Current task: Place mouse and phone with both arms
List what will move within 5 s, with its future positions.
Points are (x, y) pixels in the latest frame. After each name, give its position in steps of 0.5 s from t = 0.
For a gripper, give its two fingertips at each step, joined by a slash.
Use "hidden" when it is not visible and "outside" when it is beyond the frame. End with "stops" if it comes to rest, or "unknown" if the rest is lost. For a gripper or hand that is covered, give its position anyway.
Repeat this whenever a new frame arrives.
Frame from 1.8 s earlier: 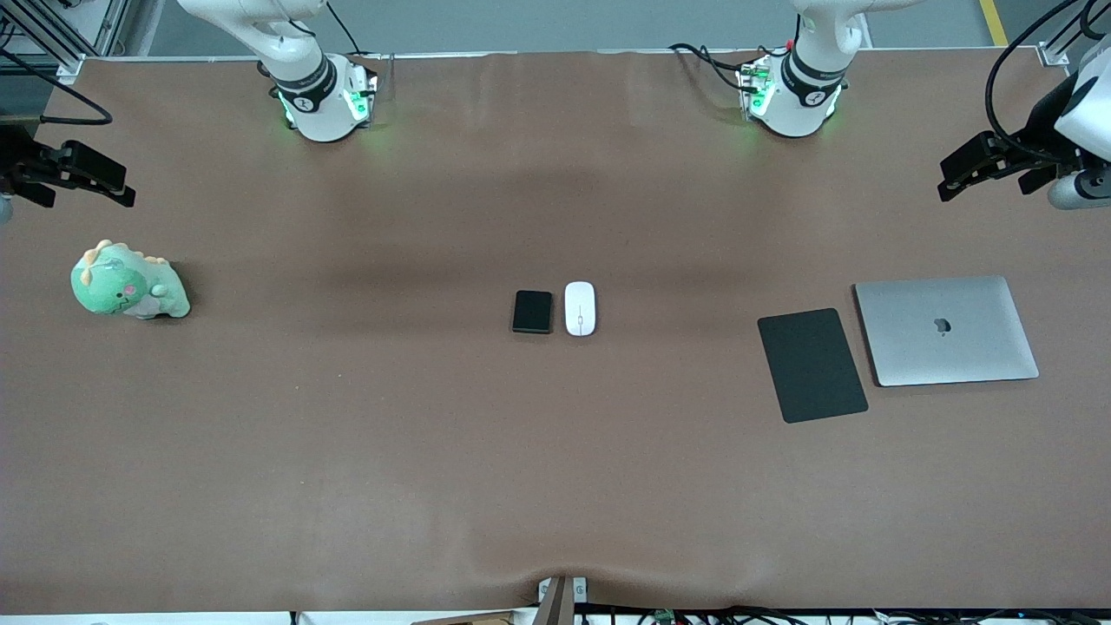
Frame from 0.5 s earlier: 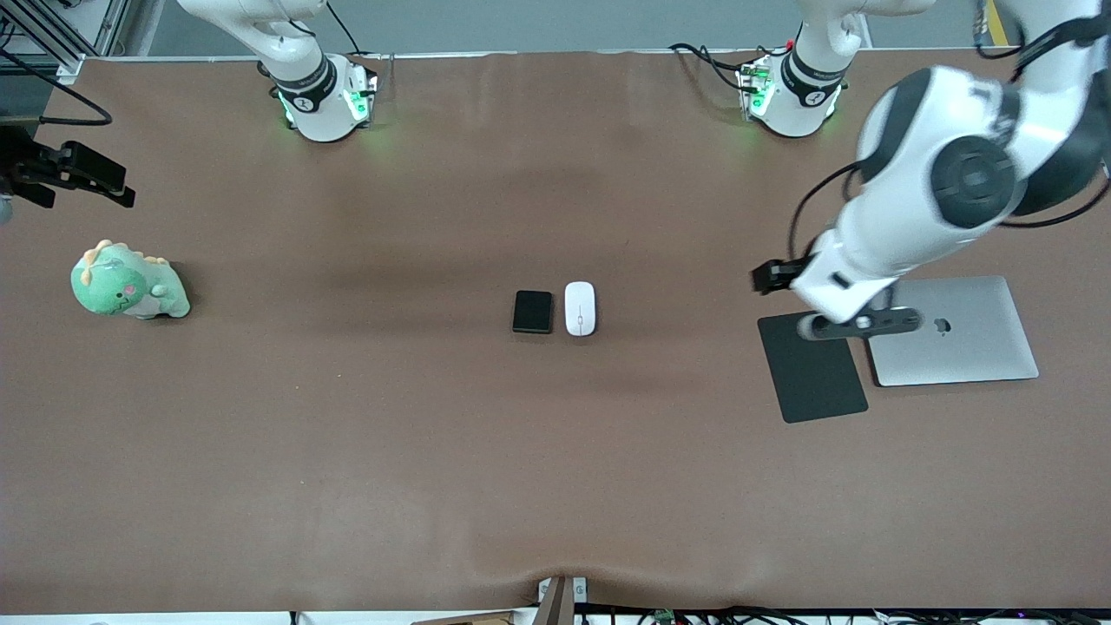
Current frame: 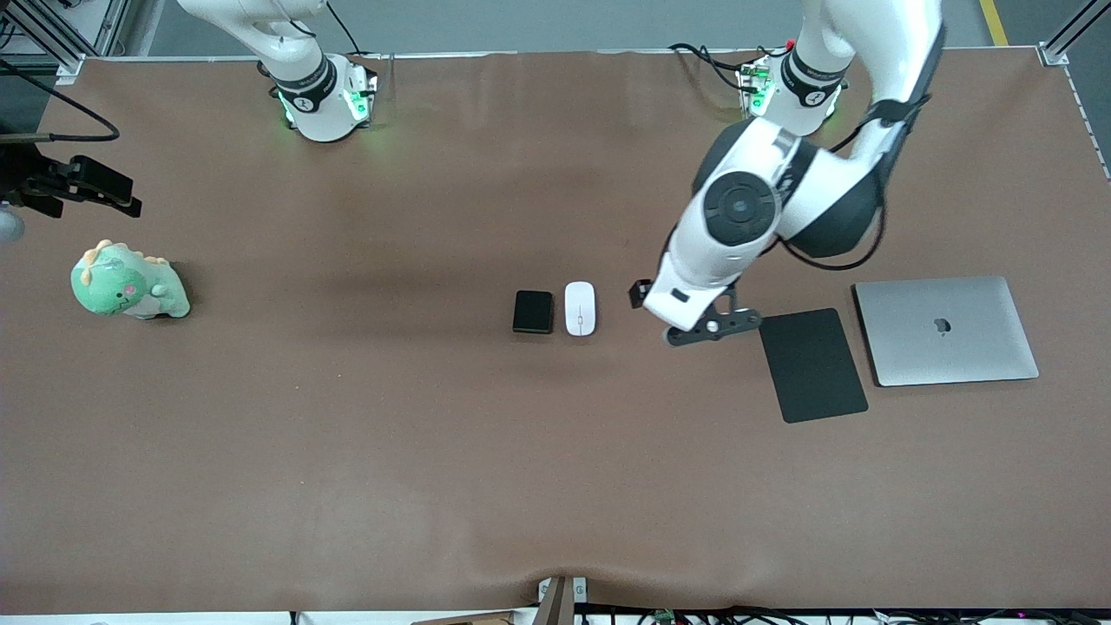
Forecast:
white computer mouse: (580, 307) (580, 307) hidden hidden hidden hidden hidden (764, 333) (819, 334) (818, 331) (816, 342)
robot's left gripper: (647, 304)/(700, 292) (575, 311)/(622, 300) (560, 317)/(604, 311) (557, 315)/(595, 313) (559, 313)/(592, 311) (570, 314)/(598, 311) (647, 328)/(679, 322) (775, 359)/(810, 356) (803, 344)/(836, 342) (803, 338)/(834, 335) (809, 349)/(839, 347)
robot's right gripper: (65, 211)/(138, 211) (69, 214)/(141, 213) (89, 238)/(158, 237) (131, 261)/(197, 256) (180, 285)/(244, 276) (235, 303)/(295, 293) (307, 309)/(365, 304) (380, 312)/(436, 307) (449, 318)/(501, 315) (481, 325)/(528, 320) (505, 314)/(550, 312)

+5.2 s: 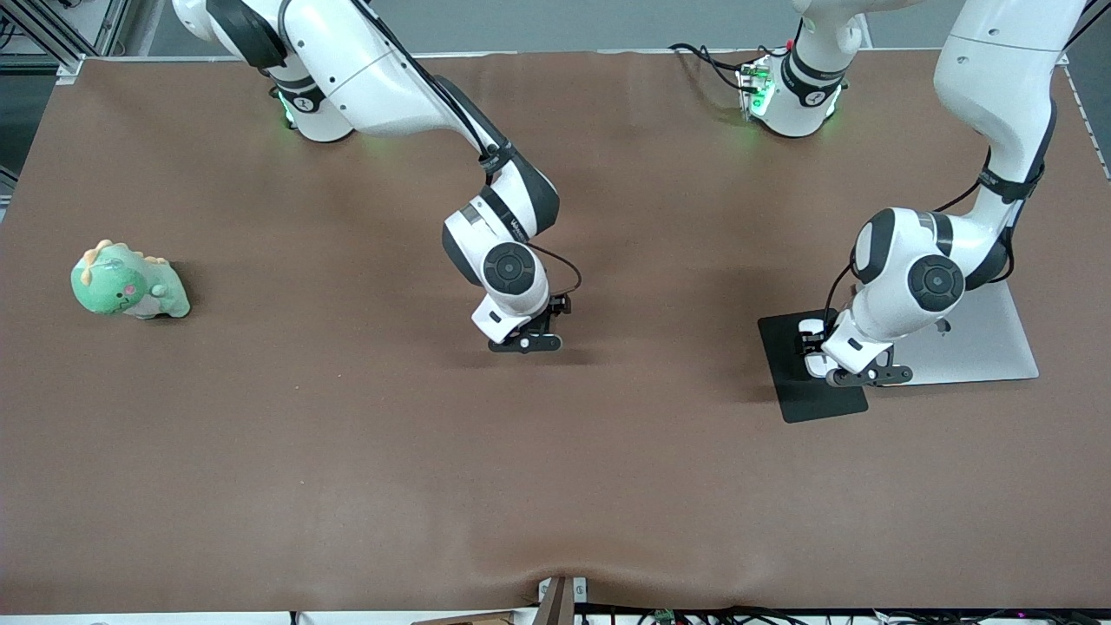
small black phone: (533, 311) (533, 311) (518, 319) (475, 330) (380, 343) (323, 334) (288, 310) (277, 303) (267, 296) (259, 290) (259, 290)
robot's left gripper: (804, 353)/(833, 352) (803, 363)/(832, 362) (804, 367)/(832, 366) (804, 368)/(832, 367) (803, 376)/(847, 375) (860, 392)/(915, 388) (924, 338)/(993, 330) (948, 276)/(1023, 267) (949, 251)/(1025, 245) (973, 230)/(1049, 223) (974, 220)/(1050, 215)
robot's right gripper: (510, 312)/(554, 311) (515, 311)/(555, 310) (514, 317)/(550, 316) (451, 325)/(490, 330) (362, 338)/(401, 345) (305, 327)/(344, 335) (268, 306)/(304, 311) (235, 294)/(269, 297) (236, 288)/(269, 290) (237, 285)/(277, 286) (213, 303)/(256, 301)

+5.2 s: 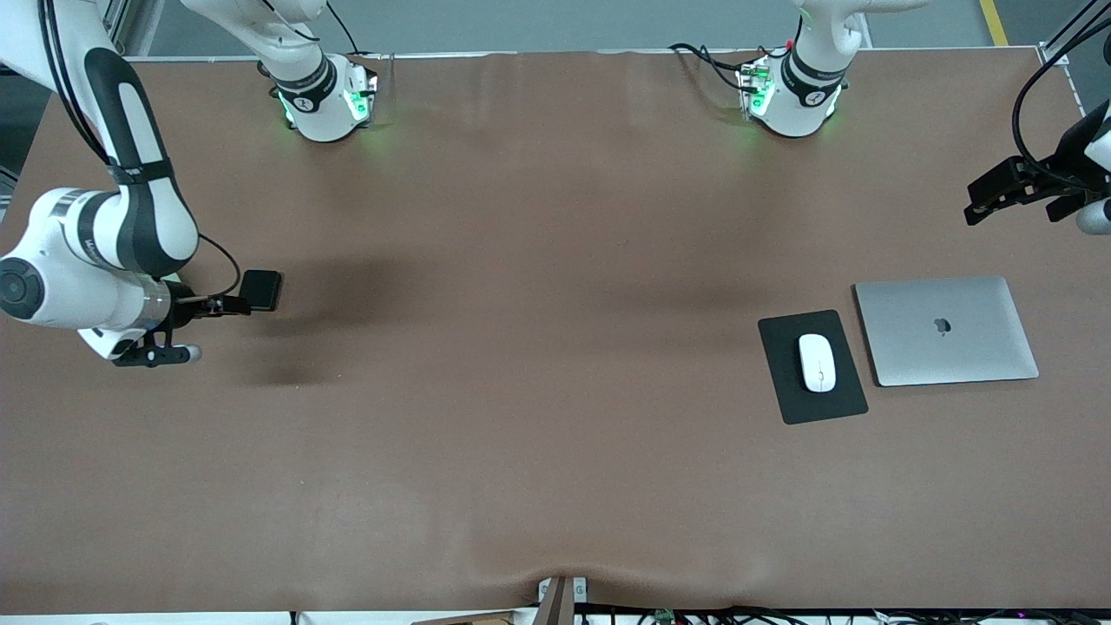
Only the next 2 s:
robot's left gripper: (970, 219)/(1046, 216) (941, 217)/(1017, 217) (939, 217)/(1015, 217) (941, 205)/(1019, 206) (946, 193)/(1024, 193)
robot's right gripper: (199, 313)/(245, 310) (153, 342)/(206, 336) (88, 338)/(152, 329) (49, 307)/(121, 295) (49, 230)/(124, 216)

